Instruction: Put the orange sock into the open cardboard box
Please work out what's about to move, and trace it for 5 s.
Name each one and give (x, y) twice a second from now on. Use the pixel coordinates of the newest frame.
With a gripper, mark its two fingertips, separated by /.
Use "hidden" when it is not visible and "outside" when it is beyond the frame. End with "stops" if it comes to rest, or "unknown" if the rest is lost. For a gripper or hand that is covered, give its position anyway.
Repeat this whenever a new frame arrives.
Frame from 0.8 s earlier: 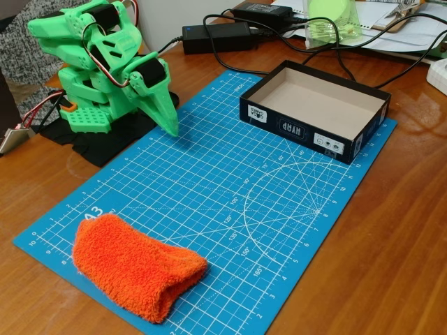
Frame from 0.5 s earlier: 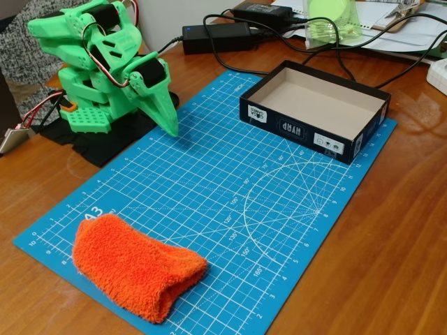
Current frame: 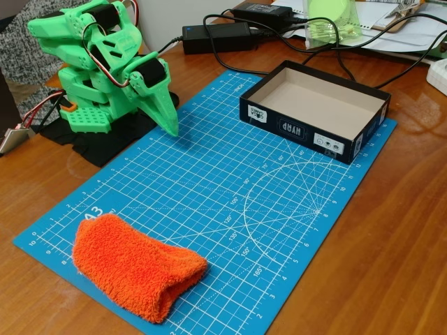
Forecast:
orange sock: (136, 267) (136, 267) (136, 267) (136, 267) (133, 272) (130, 277) (132, 276) (136, 274) (139, 273) (143, 270) (147, 260)
gripper: (177, 133)/(177, 133) (177, 133)/(178, 132) (175, 134)/(175, 134) (165, 90)/(176, 79) (110, 155)/(130, 150) (82, 279)/(99, 277) (94, 282)/(97, 282) (97, 247)/(112, 249) (64, 221)/(30, 239) (124, 229)/(113, 251) (131, 228)/(131, 229)

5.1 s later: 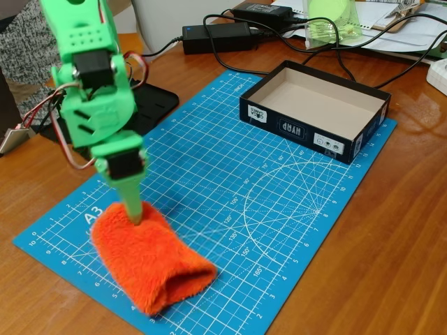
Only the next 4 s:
orange sock: (148, 258) (198, 201) (249, 144) (289, 98) stops
gripper: (138, 222)/(138, 223) (280, 50)/(281, 50) (292, 64)/(302, 58) (284, 47)/(320, 15) (183, 92)/(192, 80) (175, 118)/(177, 117) (175, 135)/(175, 135) (177, 135)/(177, 135) (179, 134)/(179, 134)

